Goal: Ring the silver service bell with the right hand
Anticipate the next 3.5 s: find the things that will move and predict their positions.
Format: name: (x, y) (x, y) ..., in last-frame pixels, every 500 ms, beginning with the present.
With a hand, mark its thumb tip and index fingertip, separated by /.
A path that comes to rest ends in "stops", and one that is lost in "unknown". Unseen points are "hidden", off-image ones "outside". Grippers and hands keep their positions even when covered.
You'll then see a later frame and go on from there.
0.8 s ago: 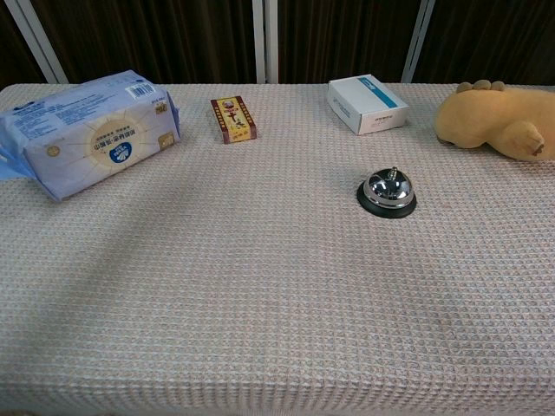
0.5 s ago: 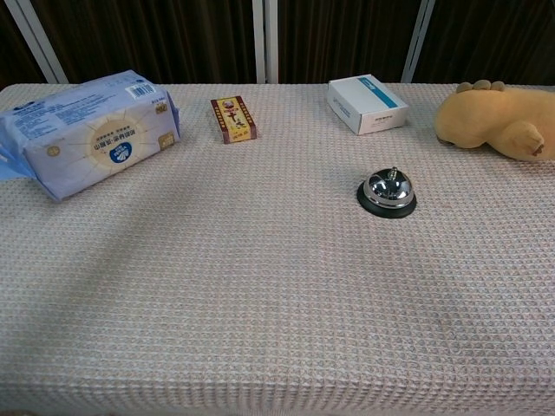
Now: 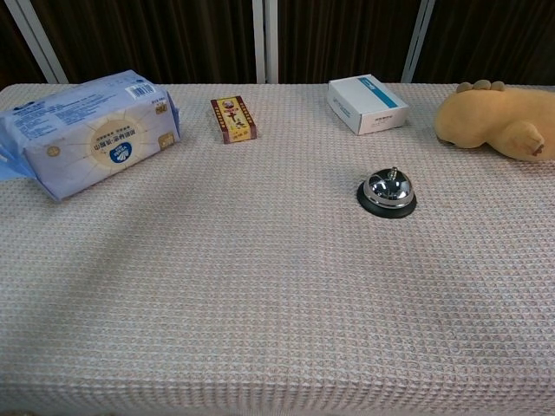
right robot hand: outside (530, 136)/(480, 70) (477, 189)/(427, 129) (445, 223)/(395, 166) (443, 222)/(394, 163) (438, 213)/(391, 156) (439, 218)/(392, 161) (443, 226)/(395, 167)
left robot hand: outside outside outside (35, 14)/(26, 2) (32, 16)/(17, 2) stops

